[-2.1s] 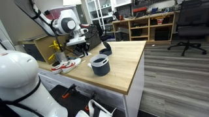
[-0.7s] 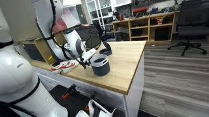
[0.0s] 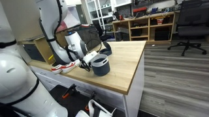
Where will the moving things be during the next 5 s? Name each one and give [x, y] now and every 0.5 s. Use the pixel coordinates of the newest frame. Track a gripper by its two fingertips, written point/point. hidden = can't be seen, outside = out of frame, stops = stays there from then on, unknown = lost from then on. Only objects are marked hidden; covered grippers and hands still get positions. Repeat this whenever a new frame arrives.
gripper: [90, 67]/[88, 69] [92, 67]/[90, 69] [94, 64]/[93, 65] [96, 62]/[91, 66] [96, 60]/[87, 63] [100, 47]/[91, 49] [104, 45]/[96, 48] [102, 53]/[98, 55] [101, 59]/[101, 59] [103, 62]/[102, 62] [108, 61]/[108, 61]

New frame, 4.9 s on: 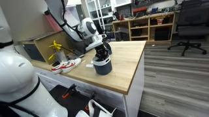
dark blue container with white rim: [103, 64] [104, 63] [106, 62] [109, 62] [109, 62] [109, 62] [109, 62] [109, 62] stops
gripper: [106, 62]/[106, 62] [109, 60]/[109, 60] [112, 59]/[112, 59] [114, 62]/[114, 62] [115, 63]/[115, 63] [112, 61]/[112, 61] [111, 58]/[110, 58] [108, 59]/[108, 59] [104, 62]/[104, 62] [103, 61]/[103, 61] [104, 54]/[104, 54]

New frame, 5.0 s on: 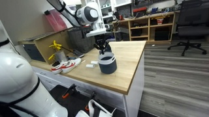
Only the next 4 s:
gripper: [104, 54]/[104, 54] [102, 51]/[101, 51] [100, 47]/[94, 48] [97, 41]/[89, 44] [94, 33]/[87, 36] [91, 25]/[84, 26] [90, 18]/[83, 19] [90, 19]/[83, 20] [91, 21]/[84, 22]

